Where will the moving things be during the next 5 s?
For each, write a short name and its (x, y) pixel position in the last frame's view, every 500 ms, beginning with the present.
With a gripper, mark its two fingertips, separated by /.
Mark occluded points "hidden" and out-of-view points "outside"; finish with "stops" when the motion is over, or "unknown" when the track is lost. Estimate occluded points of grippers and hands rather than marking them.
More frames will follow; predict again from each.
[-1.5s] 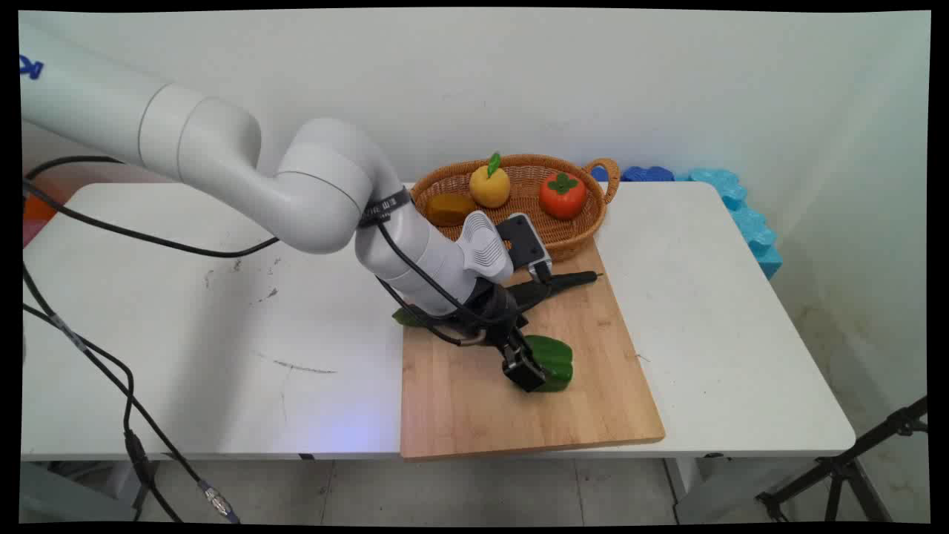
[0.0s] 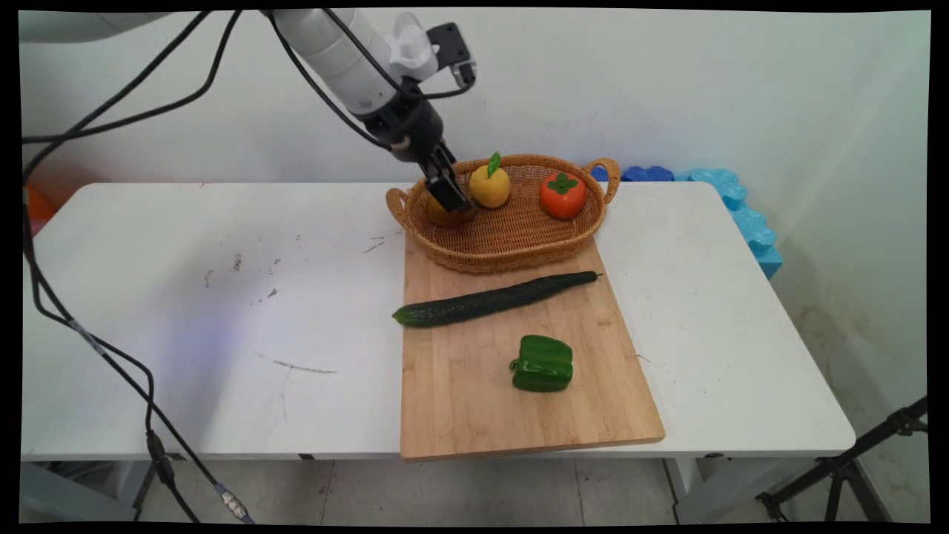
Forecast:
brown potato: (451, 209) (451, 209) (451, 209) (451, 209) (452, 212) (456, 203) (457, 183) (447, 195) (425, 245) (415, 301) (425, 343)
robot gripper: (454, 209)/(469, 206) (444, 205)/(456, 203) (441, 207)/(448, 202) (451, 218)/(448, 204) (457, 223)/(450, 206) (463, 210)/(456, 195) (469, 189)/(462, 177) (459, 202)/(455, 191) (433, 253)/(437, 242) (415, 312)/(427, 299) (421, 356)/(433, 343)

